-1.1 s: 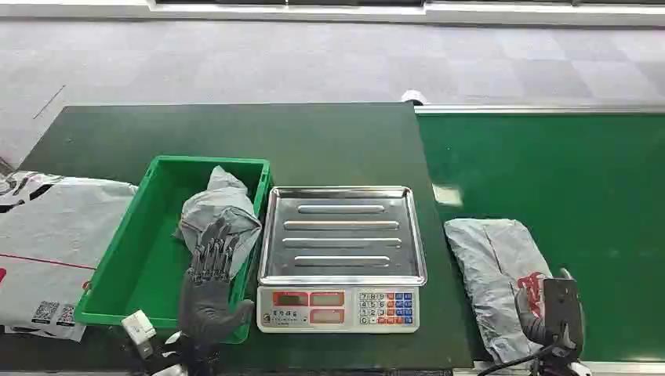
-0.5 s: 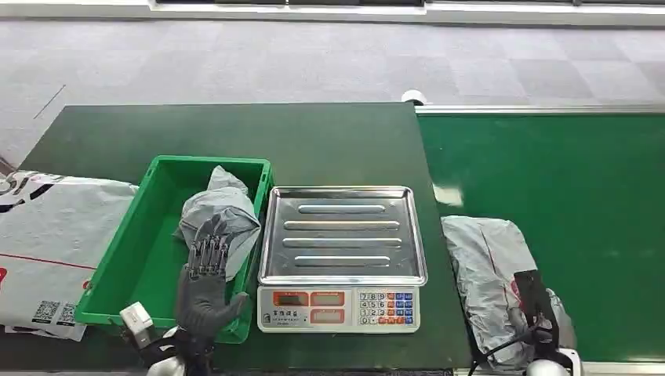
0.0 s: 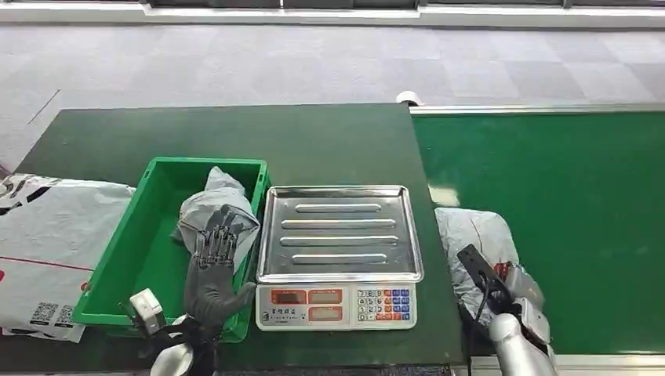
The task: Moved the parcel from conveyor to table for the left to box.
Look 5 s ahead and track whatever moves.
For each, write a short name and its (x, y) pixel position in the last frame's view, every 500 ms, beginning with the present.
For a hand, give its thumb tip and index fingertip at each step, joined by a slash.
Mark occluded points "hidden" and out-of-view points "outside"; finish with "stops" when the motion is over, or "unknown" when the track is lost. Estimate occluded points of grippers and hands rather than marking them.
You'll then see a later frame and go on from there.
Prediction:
crumpled grey parcel with red print: (484, 278) (478, 272) (477, 269) (476, 262) (519, 223) (557, 156) (471, 83) (409, 100) (302, 170) (293, 187) (287, 195)
flat white parcel with SF logo: hidden hidden hidden hidden hidden hidden hidden hidden (604, 253) (589, 251) (579, 250)
left robot hand: (251, 285)/(233, 213) (257, 287)/(236, 215) (256, 287)/(235, 214) (256, 289)/(235, 215) (256, 292)/(236, 216) (258, 292)/(237, 215) (256, 277)/(233, 200) (253, 268)/(227, 192) (239, 248)/(212, 172) (231, 244)/(201, 168) (229, 239)/(198, 164)
right robot hand: (484, 286)/(502, 266) (474, 274)/(488, 259) (474, 270)/(486, 254) (476, 262)/(489, 246) (513, 242)/(539, 233) (544, 199)/(585, 195) (476, 109)/(504, 90) (425, 118)/(441, 94) (312, 170)/(328, 151) (302, 186)/(317, 164) (301, 191)/(315, 167)

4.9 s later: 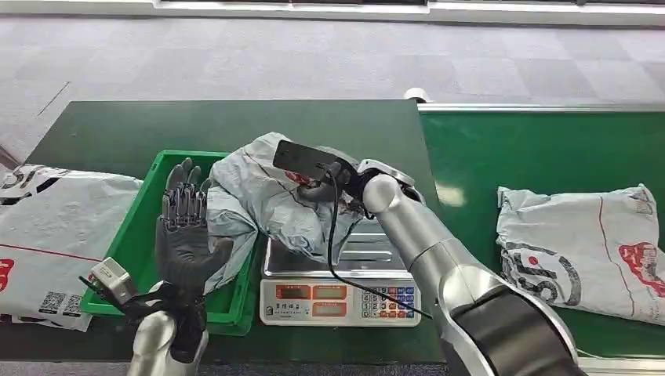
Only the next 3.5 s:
crumpled grey parcel with red print: (288, 194) (284, 196) (280, 198) (276, 199) (282, 199) (288, 201) (290, 203) (272, 172)
flat white parcel with SF logo: (581, 250) (574, 251) (567, 252) (560, 252) (550, 252) (540, 252) (533, 252) (529, 251)
left robot hand: (228, 242)/(197, 166) (237, 226)/(198, 153) (246, 211)/(200, 141) (256, 195)/(201, 128) (324, 216)/(304, 164) (340, 220)/(332, 187) (337, 222)/(334, 195) (316, 187)/(306, 164)
right robot hand: (298, 192)/(313, 171) (311, 185)/(322, 150) (325, 178)/(332, 128) (338, 171)/(342, 107) (531, 156)/(610, 149) (587, 155)/(663, 174) (584, 154)/(663, 171) (575, 160)/(663, 160)

